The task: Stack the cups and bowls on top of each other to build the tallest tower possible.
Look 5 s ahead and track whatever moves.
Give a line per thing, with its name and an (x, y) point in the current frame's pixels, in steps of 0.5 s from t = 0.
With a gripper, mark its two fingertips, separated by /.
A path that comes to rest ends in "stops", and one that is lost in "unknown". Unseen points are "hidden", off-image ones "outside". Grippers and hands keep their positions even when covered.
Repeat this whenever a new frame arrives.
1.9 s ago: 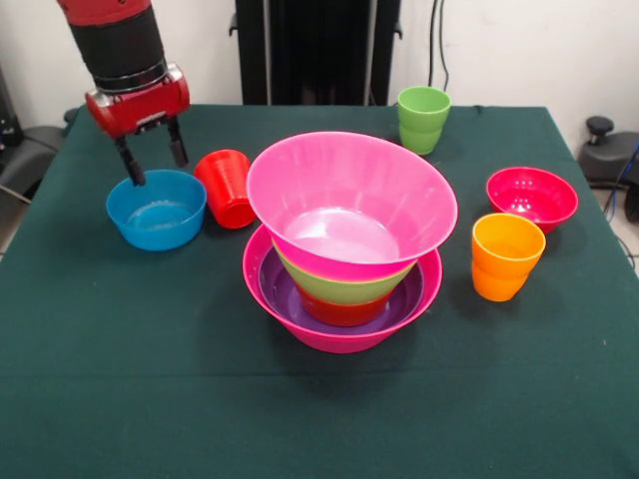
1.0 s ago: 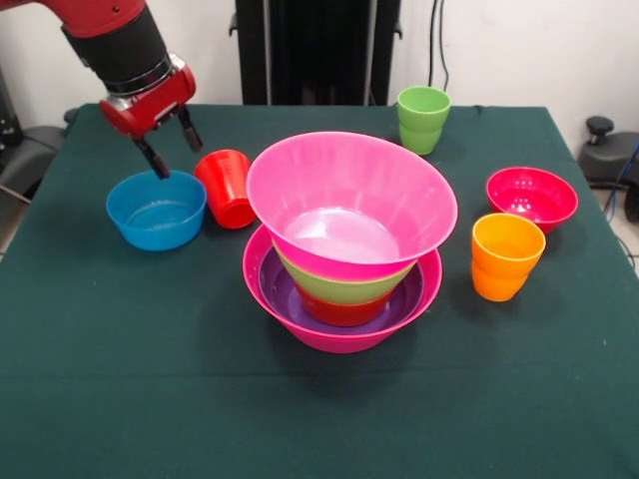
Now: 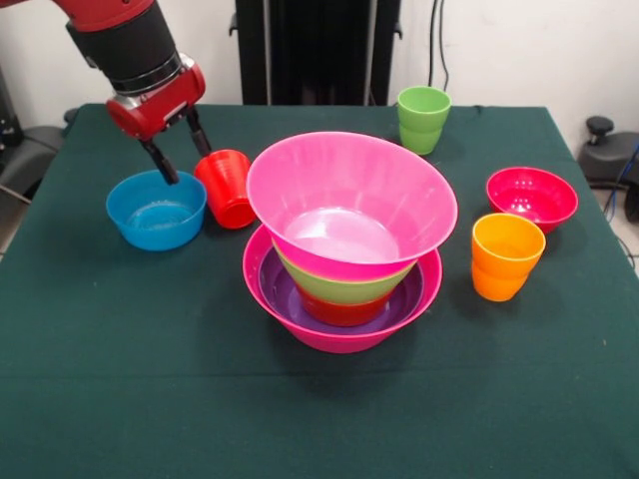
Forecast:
gripper: (209, 158)/(186, 178) (221, 169)/(199, 190) (234, 178)/(215, 199) (233, 178)/(214, 200) (215, 181)/(196, 202) (174, 189)/(153, 208) (146, 192)/(124, 210) (129, 179)/(106, 197) (122, 171)/(98, 189) (130, 168)/(106, 187) (146, 170)/(126, 190)

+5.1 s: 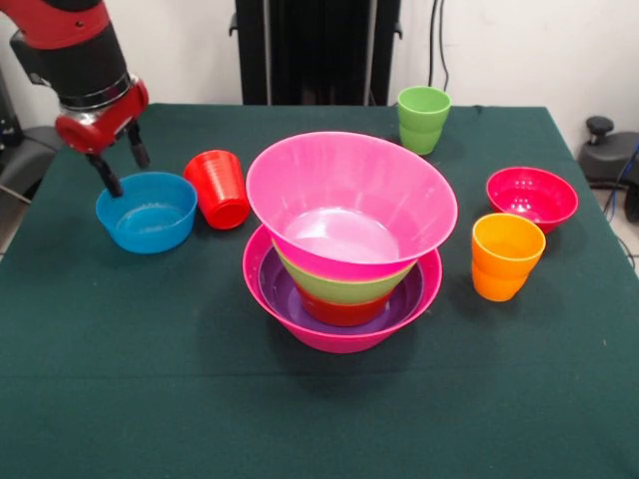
gripper: (150, 171)/(132, 191) (166, 170)/(159, 190) (166, 167)/(163, 188) (165, 166)/(162, 187) (159, 161)/(155, 183) (160, 161)/(156, 182) (167, 166)/(162, 187) (167, 176)/(162, 196) (164, 178)/(158, 198) (173, 180)/(168, 200) (178, 198)/(177, 200)

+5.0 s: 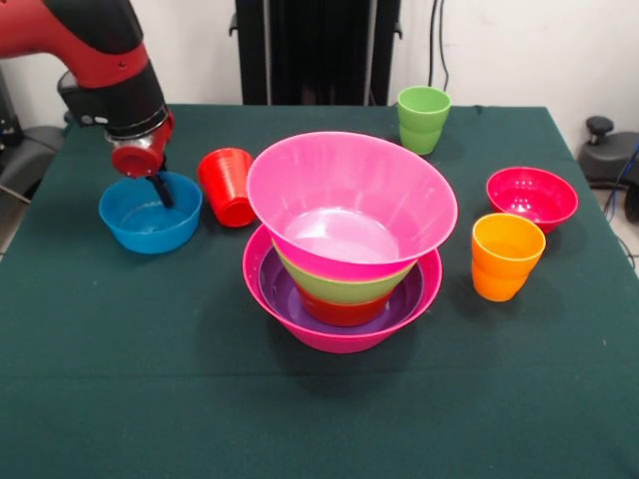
blue translucent bowl: (151, 213) (130, 186) (119, 136) (138, 85) (191, 39) (271, 55) (325, 58) (376, 65) (398, 74) (398, 83) (395, 88)
red plastic cup: (230, 187) (242, 185) (233, 186) (222, 188) (213, 190) stops
gripper: (178, 198)/(177, 200) (158, 167)/(158, 167) (156, 123)/(156, 123) (179, 68)/(179, 68) (224, 25)/(224, 25) (295, 41)/(295, 41) (356, 43)/(356, 43) (391, 48)/(391, 48) (413, 59)/(413, 59) (407, 66)/(407, 66) (407, 61)/(407, 61)

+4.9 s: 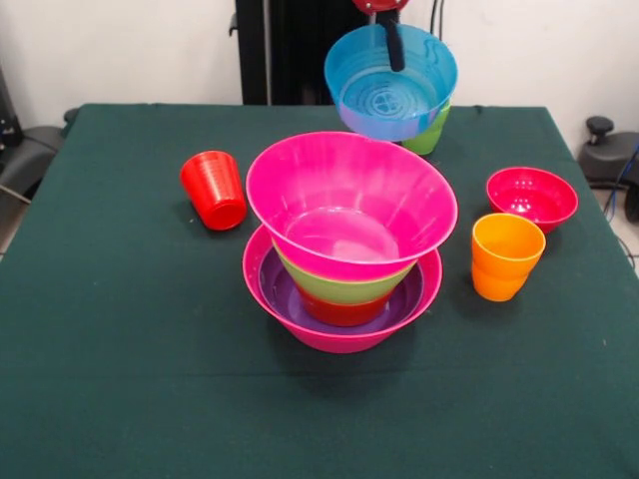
blue translucent bowl: (390, 82) (412, 114) (421, 146) (408, 165) (386, 169) (370, 169) (365, 204) (360, 216) stops
gripper: (405, 61)/(405, 61) (424, 82)/(424, 82) (435, 123)/(435, 123) (420, 141)/(420, 141) (393, 141)/(393, 141) (373, 141)/(373, 141) (373, 131)/(376, 149) (390, 125)/(395, 150) (418, 116)/(426, 140) (487, 23)/(503, 41) outside

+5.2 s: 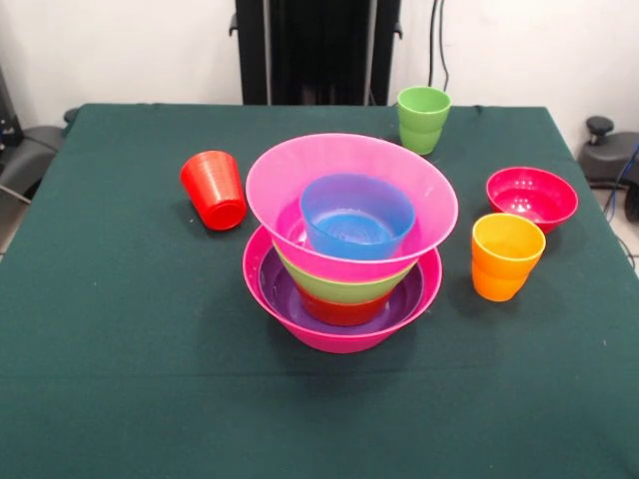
gripper: outside outside/(277, 16) (230, 65)/(216, 86) (213, 114)/(196, 134) (204, 130)/(186, 151) (180, 150)/(158, 173) (174, 168)/(150, 193) (167, 170)/(143, 195) (166, 162)/(144, 189) (136, 154)/(111, 180) (133, 155)/(109, 181)

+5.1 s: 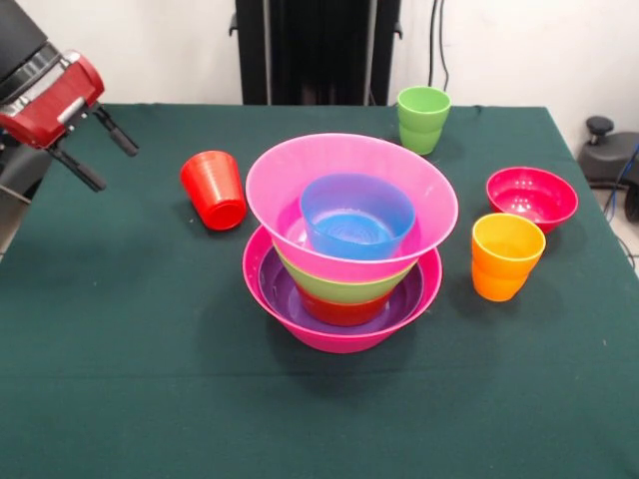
gripper: (138, 157)/(114, 182) (164, 164)/(143, 189) (193, 164)/(176, 190) (210, 166)/(195, 191) (209, 161)/(193, 187) (188, 150)/(172, 174) (179, 140)/(163, 163) (193, 140)/(177, 162) (183, 150)/(164, 169) (186, 149)/(167, 167) (204, 140)/(186, 158)

